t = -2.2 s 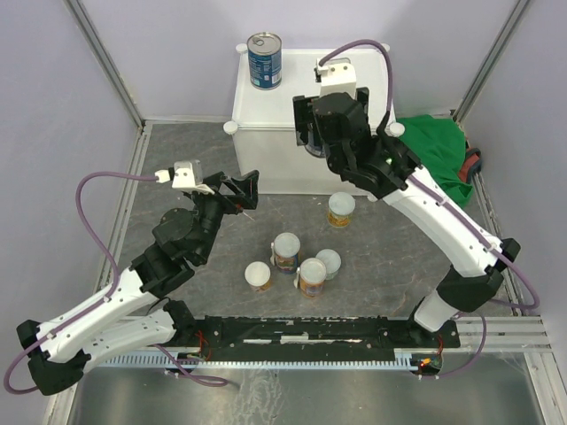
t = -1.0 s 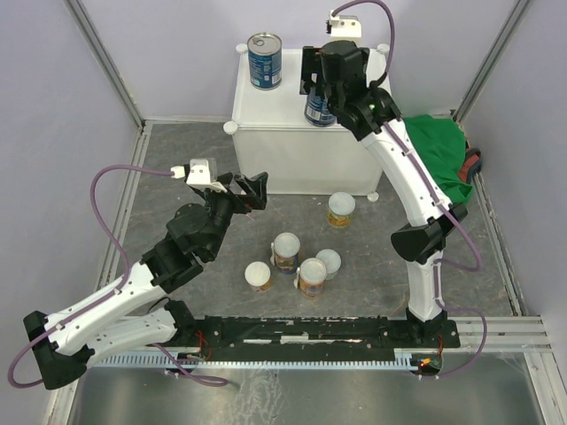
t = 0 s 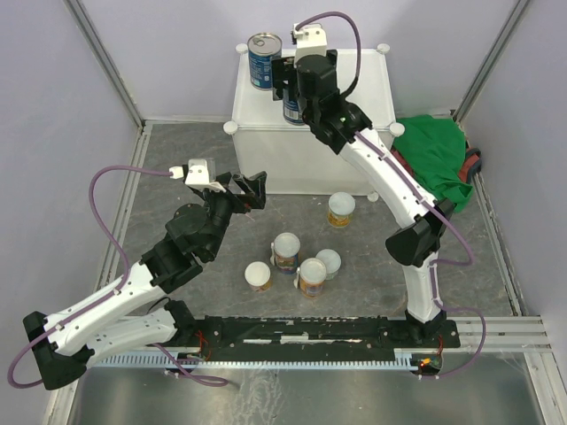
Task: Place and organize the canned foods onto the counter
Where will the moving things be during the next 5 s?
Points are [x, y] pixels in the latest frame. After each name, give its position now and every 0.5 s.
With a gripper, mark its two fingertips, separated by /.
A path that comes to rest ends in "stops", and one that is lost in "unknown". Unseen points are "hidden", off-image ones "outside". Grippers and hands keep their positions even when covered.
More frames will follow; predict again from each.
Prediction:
blue metal soup can: [299, 96] [294, 96] [294, 96] [291, 96] [286, 96] [282, 99] [278, 95] stops
robot's left gripper: [231, 172]/[264, 172] [231, 173]/[264, 173] [233, 172]/[265, 172] [233, 172]/[266, 172] [233, 170]/[266, 171] [233, 170]/[266, 171] [240, 163]/[274, 166] [243, 156]/[277, 161] [244, 155]/[278, 160] [245, 152]/[279, 157] [244, 147]/[277, 152]
robot's right gripper: [278, 78]/[314, 73] [273, 82]/[308, 75] [272, 82]/[307, 75] [270, 82]/[306, 75] [264, 82]/[299, 75] [260, 80]/[296, 73] [256, 77]/[291, 69] [258, 78]/[293, 71] [261, 80]/[296, 72] [262, 92]/[295, 85] [268, 109]/[300, 102]

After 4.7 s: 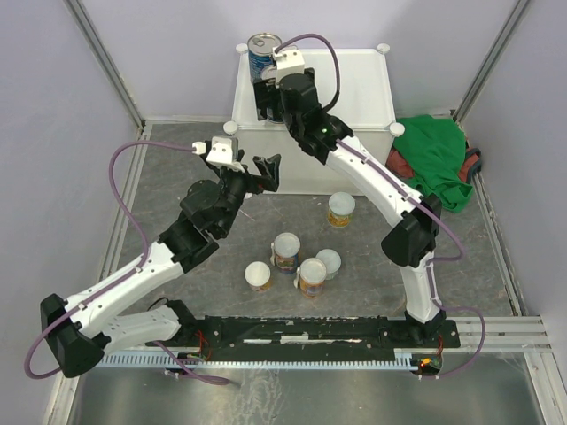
blue metal soup can: [279, 94] [280, 93] [281, 93] [282, 93] [282, 93] [282, 90] [278, 87] [274, 85] [270, 84] stops
robot's left gripper: [245, 150]/[279, 155] [244, 147]/[278, 152] [245, 147]/[278, 152] [257, 134]/[291, 140] [278, 115]/[312, 119] [274, 107]/[309, 106] [258, 102]/[292, 99] [252, 101]/[285, 98] [248, 102]/[281, 99] [243, 104]/[276, 101] [250, 100]/[284, 102]
robot's right gripper: [263, 98]/[295, 91] [270, 107]/[303, 99] [278, 120]/[312, 111] [319, 120]/[357, 118] [341, 141]/[378, 141] [338, 153]/[375, 152] [339, 155]/[375, 154] [337, 156]/[372, 155] [336, 157]/[371, 156] [336, 161]/[371, 160] [329, 180]/[363, 175]

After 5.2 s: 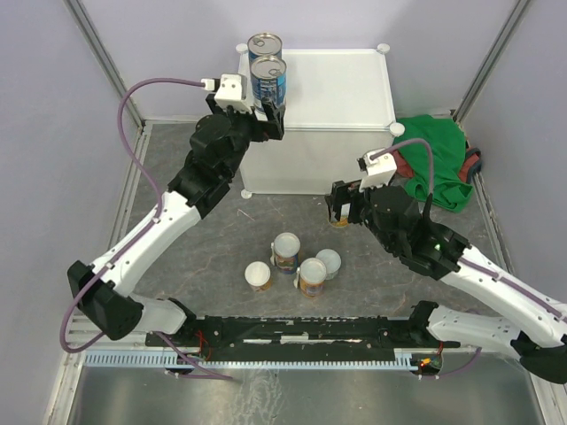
tall orange canister with white lid: [312, 277] [312, 277] [312, 277] [312, 277] [312, 277] [312, 277] [313, 276] [315, 278] [314, 271] [306, 249] [298, 227]
robot's left gripper: [249, 103]/[284, 106] [244, 136]/[277, 139] [243, 150]/[275, 152] [244, 156]/[275, 158] [245, 158]/[276, 160] [245, 159]/[276, 161] [246, 160]/[277, 162] [246, 163]/[277, 165] stops
robot's right gripper: [326, 195]/[358, 186] [313, 245]/[341, 227] [307, 284]/[334, 260] [311, 287]/[338, 265] [305, 284]/[333, 264] [302, 279]/[329, 261] [302, 278]/[322, 264] [303, 280]/[323, 265] [308, 284]/[327, 268] [301, 281]/[319, 261] [284, 241]/[306, 219]

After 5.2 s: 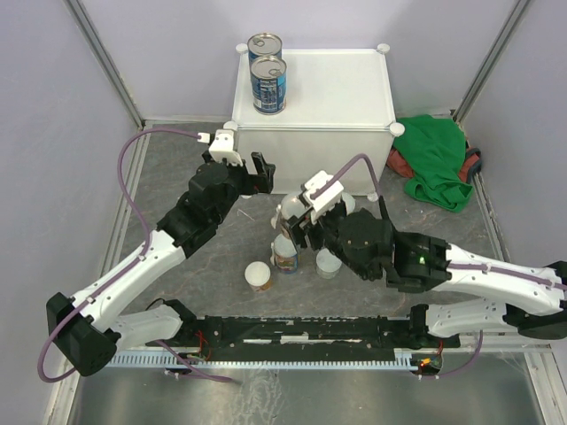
tall orange canister with white lid: [295, 220] [301, 158] [308, 98] [318, 72] [313, 68] [310, 63] [309, 57] [310, 54] [311, 51] stops
robot's left gripper: [241, 164]/[273, 165] [239, 163]/[271, 164] [237, 153]/[269, 154] [237, 148]/[270, 150] [240, 147]/[273, 149] [240, 147]/[273, 149] [242, 147]/[274, 149] [244, 148]/[276, 150] [243, 148]/[276, 150] [238, 150]/[271, 152] [223, 162]/[257, 163]
robot's right gripper: [281, 219]/[306, 197] [282, 145]/[312, 128] [300, 86]/[329, 78] [309, 61]/[336, 57] [304, 58]/[330, 53] [298, 50]/[324, 44] [298, 42]/[323, 35] [302, 38]/[326, 32] [298, 59]/[328, 51] [296, 56]/[330, 47] [299, 137]/[333, 125]

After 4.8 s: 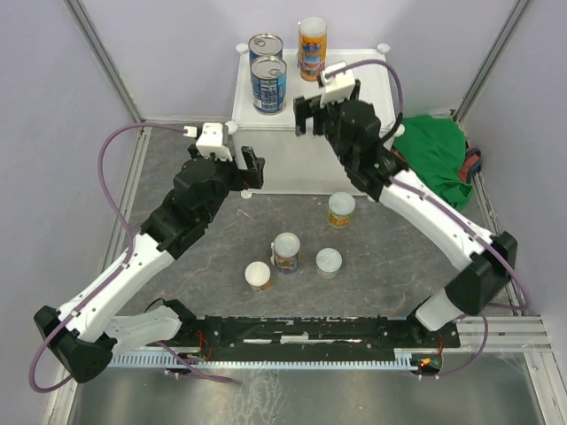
tall blue canister with white lid: [286, 252] [286, 252] [286, 252] [286, 252] [286, 252] [286, 254] [289, 257] [286, 248] [284, 214] [293, 138] [308, 89]
robot's left gripper: [228, 157]/[262, 159] [220, 170]/[253, 170] [219, 174]/[252, 174] stops
robot's right gripper: [296, 108]/[331, 96] [298, 206]/[328, 191] [290, 255]/[317, 237] [282, 263]/[309, 244] [276, 262]/[302, 244] [274, 254]/[294, 240] [275, 258]/[293, 243] [274, 252]/[292, 235] [270, 213]/[292, 194] [277, 128]/[306, 114] [295, 79]/[324, 70]

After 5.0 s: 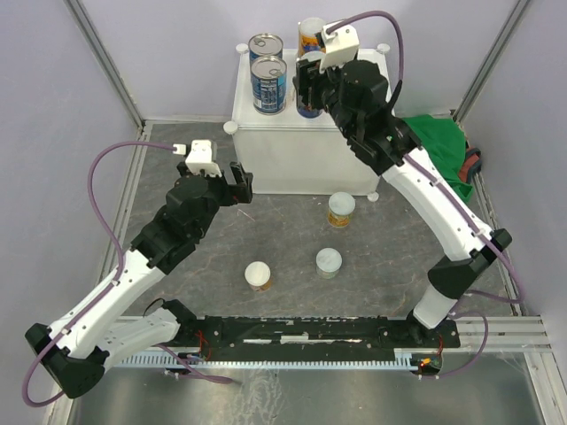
robot's left gripper: [217, 174]/[250, 174] [221, 174]/[254, 175] [224, 174]/[257, 175] [224, 173]/[257, 174] [223, 171]/[256, 172] [219, 174]/[252, 174] [222, 192]/[253, 192] [224, 197]/[255, 196] stops
robot's right gripper: [296, 77]/[325, 68] [304, 64]/[330, 59] [300, 66]/[325, 61] [296, 65]/[325, 60] [293, 62]/[325, 55] [302, 78]/[338, 68] [315, 178]/[347, 166] [316, 242]/[345, 230] [323, 269]/[350, 256] [321, 273]/[350, 262] [319, 273]/[348, 262]

